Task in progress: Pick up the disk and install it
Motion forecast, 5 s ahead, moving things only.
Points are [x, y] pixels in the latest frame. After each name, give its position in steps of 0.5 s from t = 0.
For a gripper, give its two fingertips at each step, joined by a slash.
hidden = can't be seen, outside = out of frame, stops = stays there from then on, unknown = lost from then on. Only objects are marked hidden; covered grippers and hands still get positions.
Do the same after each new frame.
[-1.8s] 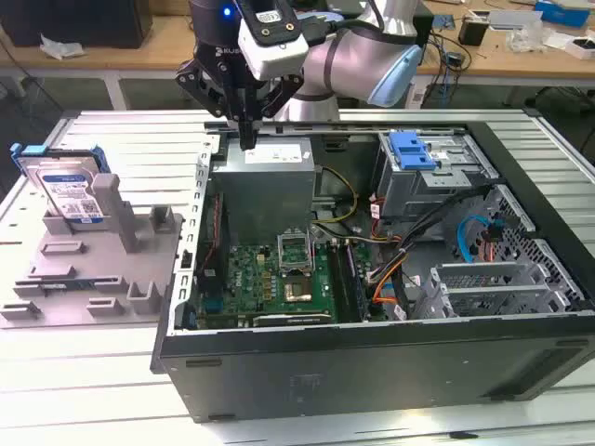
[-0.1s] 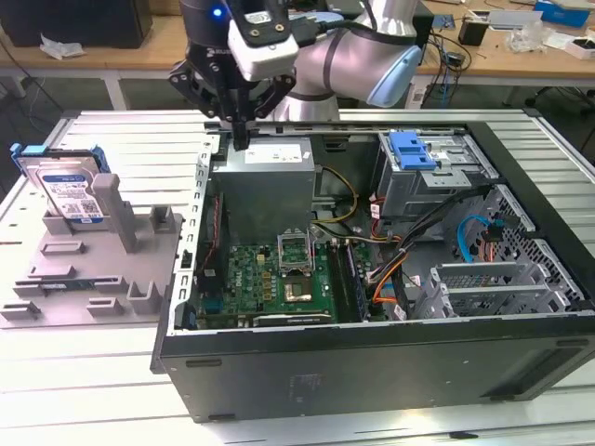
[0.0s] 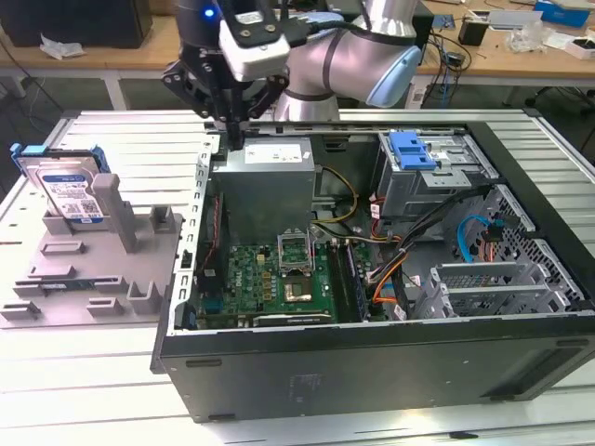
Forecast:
gripper: [235, 147]/[235, 147] [211, 148]/[210, 148] [181, 150]/[180, 150] [162, 150]/[161, 150] [141, 150]/[140, 150] [120, 150]/[119, 150] [104, 146]/[103, 146] [94, 140]/[93, 140] [80, 132]/[79, 132] [71, 127]/[71, 127] [62, 121]/[61, 121]

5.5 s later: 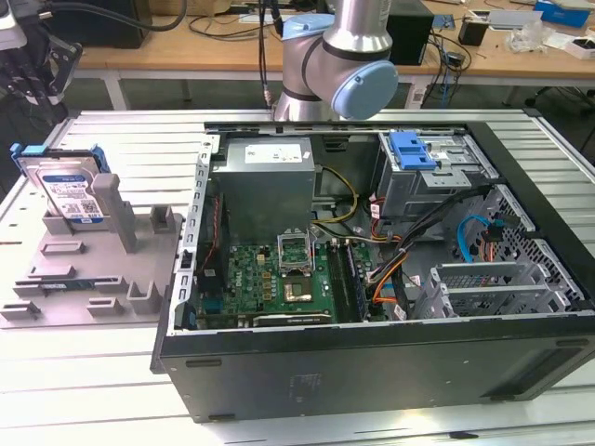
gripper: [61, 121]/[61, 121] [61, 121]/[61, 121] [62, 121]/[61, 121] [62, 122]/[61, 122] [61, 121]/[61, 122] [61, 121]/[60, 121] [65, 120]/[55, 121] [73, 117]/[44, 120] stops

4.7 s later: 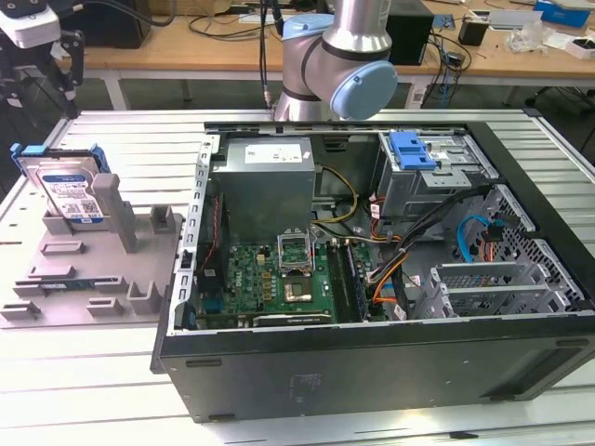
gripper: [74, 117]/[42, 123] [73, 118]/[42, 125] [72, 118]/[41, 127] [71, 118]/[40, 129] [69, 119]/[40, 130] [67, 120]/[40, 132] [66, 121]/[41, 134] [65, 121]/[43, 136] [64, 121]/[46, 137] stops

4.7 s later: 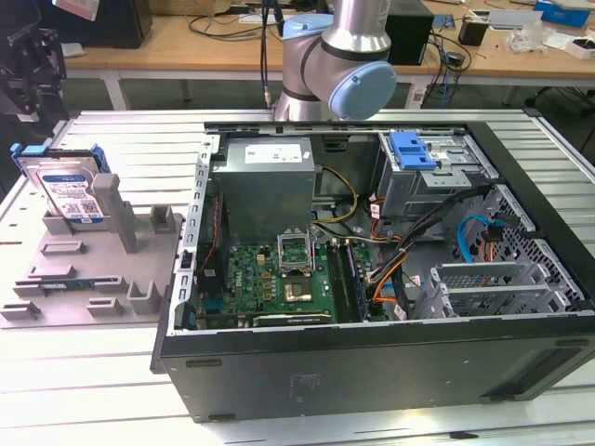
gripper: [63, 122]/[49, 137] [62, 122]/[49, 137] [59, 121]/[46, 137] [48, 121]/[34, 137] [46, 125]/[33, 140] [41, 128]/[28, 143] [41, 129]/[27, 144] [42, 130]/[28, 146] [43, 133]/[30, 149] [44, 135]/[31, 151] [46, 138]/[33, 154]

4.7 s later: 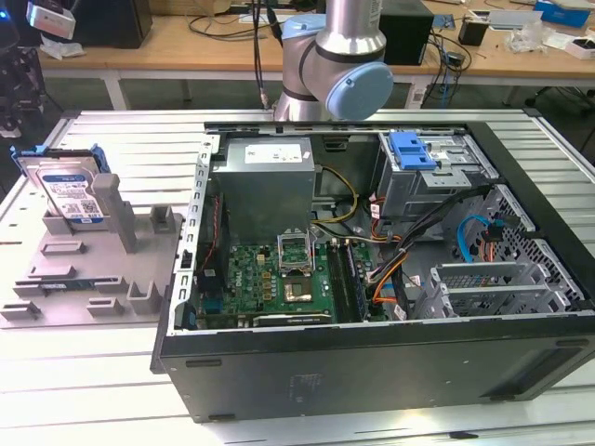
gripper: [45, 136]/[32, 152] [47, 140]/[34, 155] [49, 143]/[36, 159] [50, 145]/[38, 161] [51, 147]/[38, 163] [51, 149]/[38, 165] [52, 151]/[39, 167] stops

